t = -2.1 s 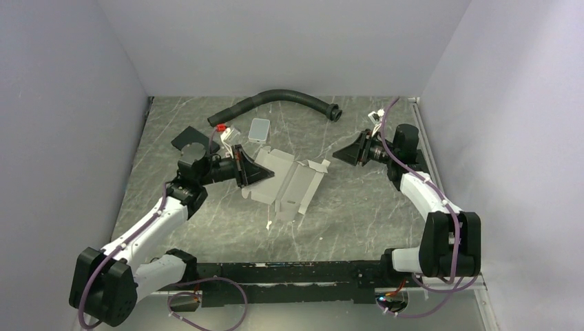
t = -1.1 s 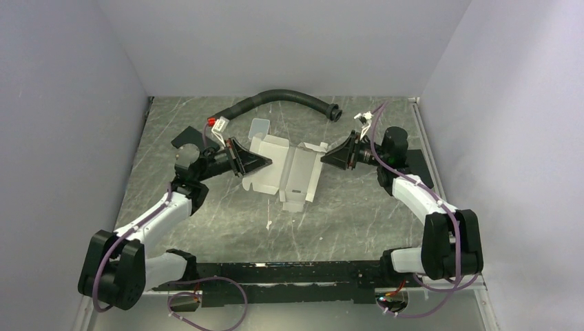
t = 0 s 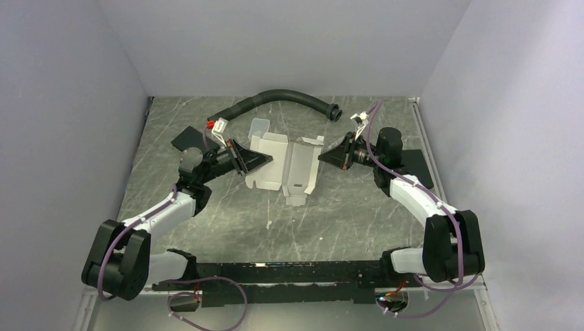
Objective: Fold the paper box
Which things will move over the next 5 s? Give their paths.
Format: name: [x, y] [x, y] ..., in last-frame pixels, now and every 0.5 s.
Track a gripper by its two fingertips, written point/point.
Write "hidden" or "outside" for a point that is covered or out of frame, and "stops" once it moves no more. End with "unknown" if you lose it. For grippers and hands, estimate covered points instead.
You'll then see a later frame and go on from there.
white paper box: [286, 166] [287, 166] [291, 169] [297, 173] [296, 179] [297, 179] [297, 184] [293, 189] stops
robot's left gripper: [271, 157]/[271, 157] [270, 159]/[271, 159] [251, 152]/[264, 157] [284, 146]/[296, 171] [297, 143]/[306, 166] [301, 148]/[303, 152] [302, 151]/[302, 151] [302, 157]/[302, 157] stops
robot's right gripper: [318, 157]/[318, 157] [321, 156]/[321, 156] [323, 155]/[324, 155] [323, 157]/[323, 156] [320, 160]/[320, 160] [320, 160]/[320, 160] [318, 162]/[321, 159] [316, 147]/[321, 142] [311, 153]/[315, 149] [313, 154]/[313, 154] [311, 159]/[311, 158]

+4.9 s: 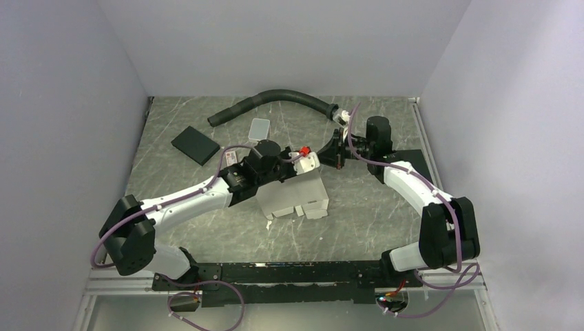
robot's right gripper: [311, 158]/[311, 158] [311, 167]/[311, 167] [312, 183]/[311, 179] [316, 188]/[312, 177] [317, 171]/[319, 163] [304, 153]/[313, 154] [303, 161]/[308, 161] [301, 164]/[309, 163] [299, 167]/[306, 165] [301, 169]/[306, 168] [304, 169]/[304, 169]

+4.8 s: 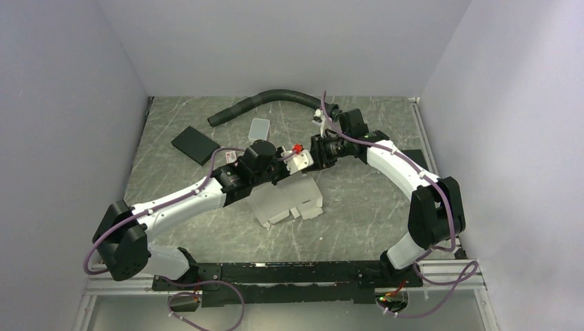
white paper box: [284, 196] [283, 196] [285, 196] [286, 197] [287, 196] [288, 190] [289, 189] [294, 189] [297, 190] [299, 191] [302, 195]
robot's left gripper: [290, 163]/[290, 163] [290, 164]/[290, 164] [292, 164]/[292, 164] [293, 165]/[293, 165] [294, 165]/[294, 165] [295, 162]/[295, 162] [293, 160]/[293, 160] [265, 140]/[284, 158] [252, 148]/[269, 158] [266, 145]/[279, 156] [271, 156]/[281, 167]
robot's right gripper: [302, 169]/[305, 168] [302, 171]/[305, 169] [303, 169]/[303, 169] [303, 169]/[303, 169] [305, 173]/[313, 164] [308, 186]/[314, 175] [311, 178]/[311, 177] [314, 176]/[314, 176] [316, 173]/[316, 173] [312, 172]/[313, 170] [308, 175]/[309, 172]

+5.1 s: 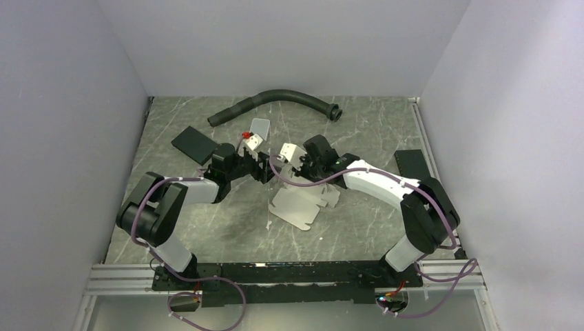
white paper box: [303, 197] [307, 201] [308, 204] [308, 207] [308, 207] [308, 206] stops
robot's left gripper: [271, 158]/[281, 169] [260, 158]/[273, 167] [262, 170]/[274, 179] [266, 176]/[279, 187] [274, 181]/[288, 191] [282, 183]/[283, 183] stops
robot's right gripper: [308, 174]/[309, 172] [312, 177]/[312, 176] [311, 180]/[311, 179] [311, 179]/[311, 179] [310, 180]/[310, 179] [309, 180]/[310, 179] [313, 181]/[313, 178] [324, 179]/[325, 177] [321, 183]/[322, 180] stops

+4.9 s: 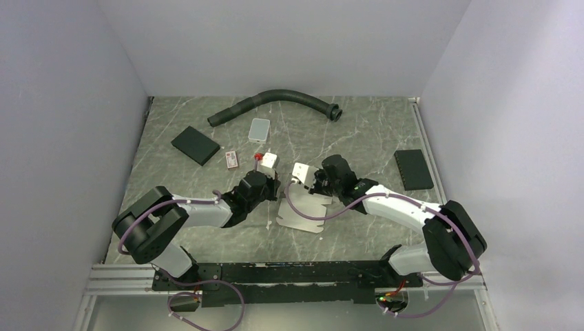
robot's left gripper: [279, 182]/[279, 182] [279, 182]/[279, 182] [280, 182]/[281, 182] [264, 177]/[275, 180] [258, 181]/[266, 183] [268, 175]/[276, 180] [272, 174]/[278, 181] [276, 176]/[281, 184] [280, 178]/[285, 187] [284, 177]/[290, 187] [288, 177]/[294, 186]

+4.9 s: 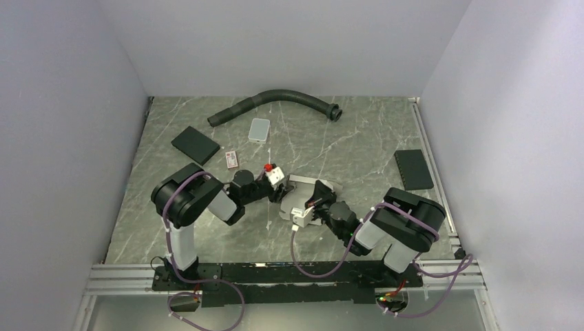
robot's left gripper: [288, 177]/[293, 186] [292, 177]/[294, 180] [292, 175]/[295, 177] [287, 178]/[294, 183] [279, 179]/[291, 188] [269, 180]/[282, 189] [281, 175]/[289, 182] [288, 174]/[291, 175] [290, 171]/[291, 172] [289, 170]/[291, 171] [284, 172]/[294, 178]

